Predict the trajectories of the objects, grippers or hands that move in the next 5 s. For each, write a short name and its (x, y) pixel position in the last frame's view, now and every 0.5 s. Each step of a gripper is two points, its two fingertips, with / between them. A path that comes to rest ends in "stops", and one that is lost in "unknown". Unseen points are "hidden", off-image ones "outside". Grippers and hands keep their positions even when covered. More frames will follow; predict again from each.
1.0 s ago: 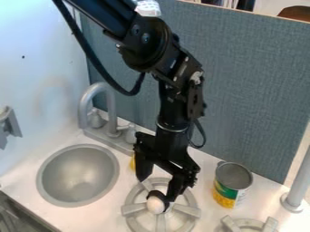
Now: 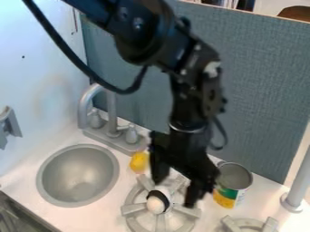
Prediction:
blue toy bottle: hidden hidden hidden hidden hidden hidden (227, 230) (241, 228) (255, 227) (259, 229) (263, 229)
black robot gripper: (157, 184)/(189, 207) (174, 211)/(206, 228) (186, 230)/(221, 230) (186, 230)/(218, 230) (191, 230)/(219, 230) (206, 230)/(227, 230) (220, 230)/(235, 230) (233, 224)/(247, 230) (246, 222)/(259, 230) (245, 221)/(262, 230) (237, 213)/(261, 230)

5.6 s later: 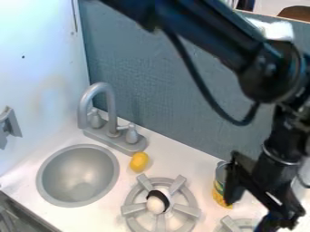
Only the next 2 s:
black robot gripper: (229, 204)/(260, 230) (205, 186)/(234, 211) (203, 165)/(230, 189) (220, 173)/(247, 194) (229, 181)/(256, 200)

